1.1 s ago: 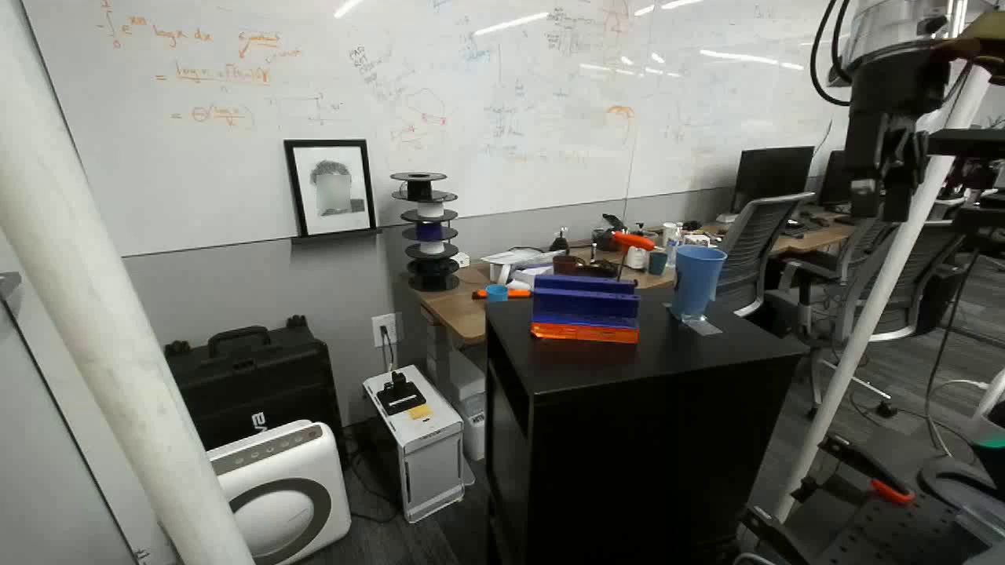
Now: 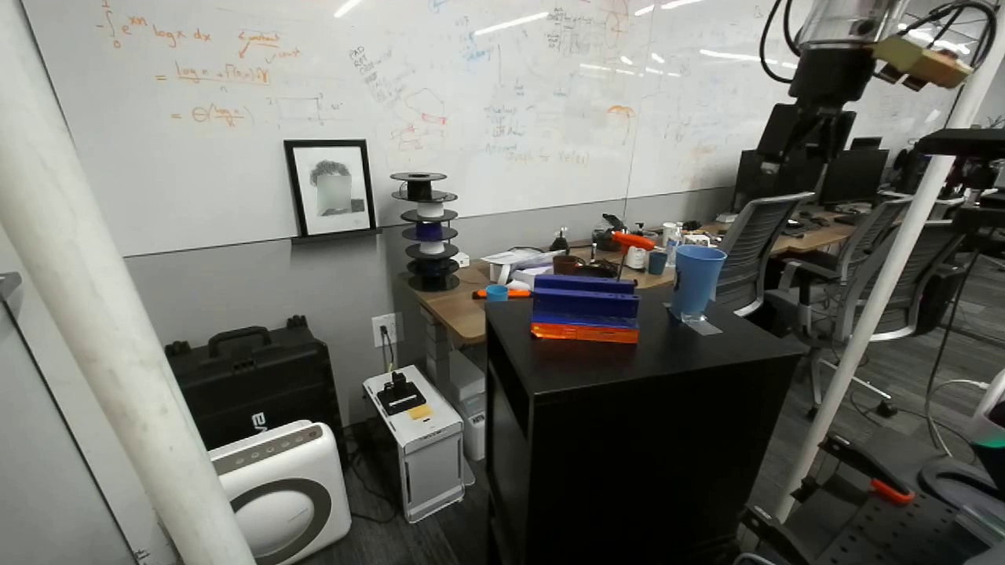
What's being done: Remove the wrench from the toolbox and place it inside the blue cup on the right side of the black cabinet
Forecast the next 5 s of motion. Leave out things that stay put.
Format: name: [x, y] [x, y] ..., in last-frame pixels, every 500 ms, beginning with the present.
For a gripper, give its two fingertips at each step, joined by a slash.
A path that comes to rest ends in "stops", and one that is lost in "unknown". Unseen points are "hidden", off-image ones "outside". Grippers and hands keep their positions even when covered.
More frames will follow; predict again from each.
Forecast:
orange T-handle wrench: [625, 257] [625, 257] [625, 257] [625, 257] [626, 254] [636, 228] [664, 177] [692, 177] [695, 213] [694, 213] [696, 182]
gripper: [804, 193]/[768, 196] [723, 201]/[688, 206] [668, 216]/[636, 221] [634, 240]/[609, 245] [628, 248]/[621, 250] [634, 223]/[627, 224] [664, 160]/[655, 160] [708, 159]/[699, 159] [698, 213]/[689, 213] [699, 205]/[690, 205] [700, 166]/[690, 166]

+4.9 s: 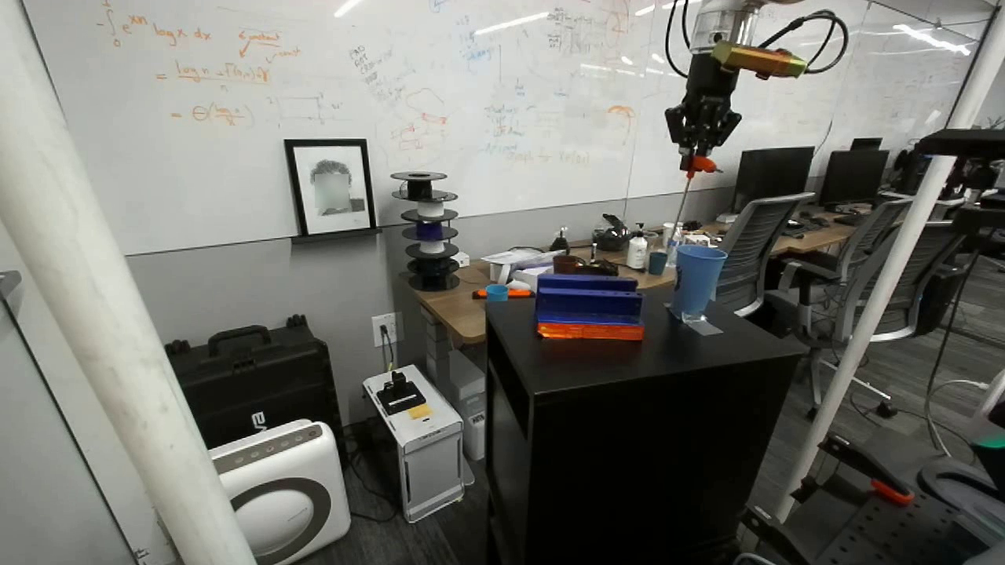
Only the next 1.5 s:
orange T-handle wrench: [691, 185] [709, 178] [722, 201] [719, 226]
gripper: [697, 173]/[688, 172] [717, 166]/[705, 167] [730, 189]/[719, 190] [724, 225]/[712, 226]

